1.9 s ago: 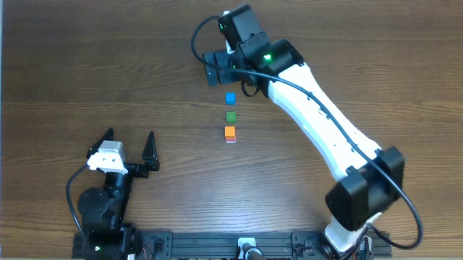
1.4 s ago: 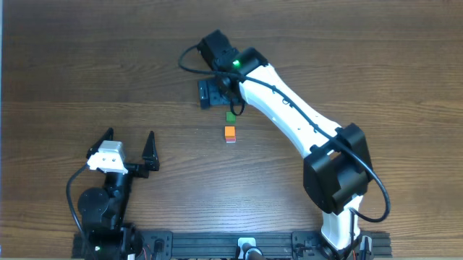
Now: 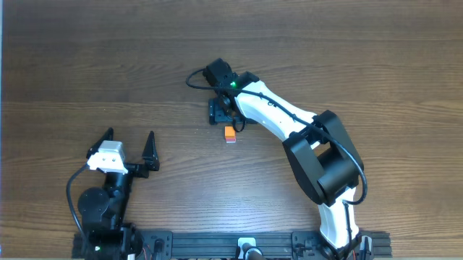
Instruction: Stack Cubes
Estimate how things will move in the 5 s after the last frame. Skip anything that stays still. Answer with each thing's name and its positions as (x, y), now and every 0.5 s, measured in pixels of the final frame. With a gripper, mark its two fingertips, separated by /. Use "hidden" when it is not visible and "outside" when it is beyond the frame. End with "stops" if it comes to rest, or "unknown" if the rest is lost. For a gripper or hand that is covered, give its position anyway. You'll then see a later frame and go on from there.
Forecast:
robot's right gripper: (219, 117)/(246, 117) (221, 115)/(246, 113) (223, 117)/(245, 114) (225, 118)/(242, 115) (227, 117)/(239, 115) (227, 117)/(238, 116) (227, 117)/(238, 116) (228, 117)/(235, 117) (229, 117)/(235, 116) (227, 108)/(233, 108) (234, 107)/(239, 107)

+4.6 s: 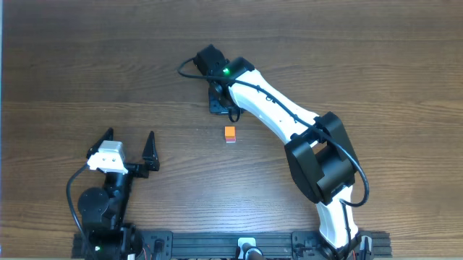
robot's right gripper: (227, 108)/(233, 107) (235, 108)/(239, 108) (225, 122)/(230, 121) (227, 127)/(232, 126) stops

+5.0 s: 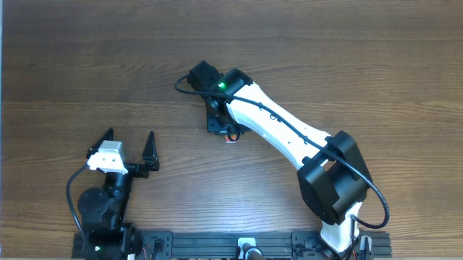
robot's right gripper: (226, 129)/(234, 128) (226, 129)/(235, 128) (223, 129)/(238, 128) (215, 123)/(246, 121) (215, 89)/(248, 86) (218, 96)/(245, 94) (221, 97)/(243, 95) (223, 97)/(242, 95) (225, 98)/(239, 97) (227, 98)/(236, 97) (228, 98)/(235, 97)

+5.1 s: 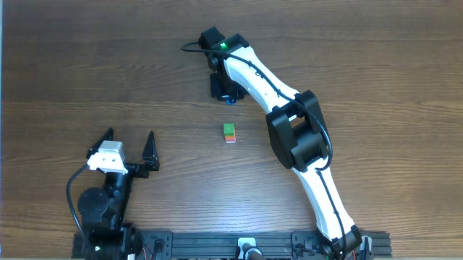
robot's right gripper: (228, 98)/(235, 97) (229, 98)/(234, 97) (230, 89)/(235, 89) (233, 99)/(239, 98) (229, 119)/(235, 118) (228, 128)/(234, 127) stops

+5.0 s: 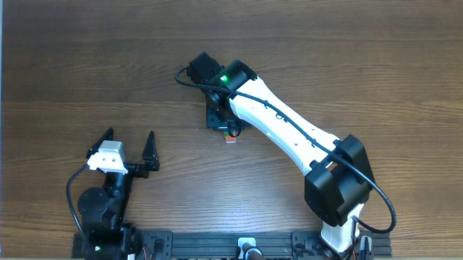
robot's right gripper: (227, 124)/(233, 124) (227, 124)/(233, 124) (228, 124)/(233, 124) (228, 124)/(234, 124) (227, 124)/(234, 124) (226, 124)/(235, 124) (222, 124)/(239, 124) (220, 107)/(255, 108) (305, 38)/(341, 45) (362, 23)/(406, 29) (358, 69)/(406, 77)

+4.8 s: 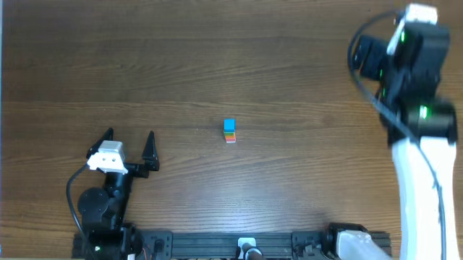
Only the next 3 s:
robot's right gripper: (365, 40)/(413, 49) (343, 112)/(390, 114) (332, 127)/(376, 127) (332, 122)/(373, 122) (324, 129)/(361, 130) stops

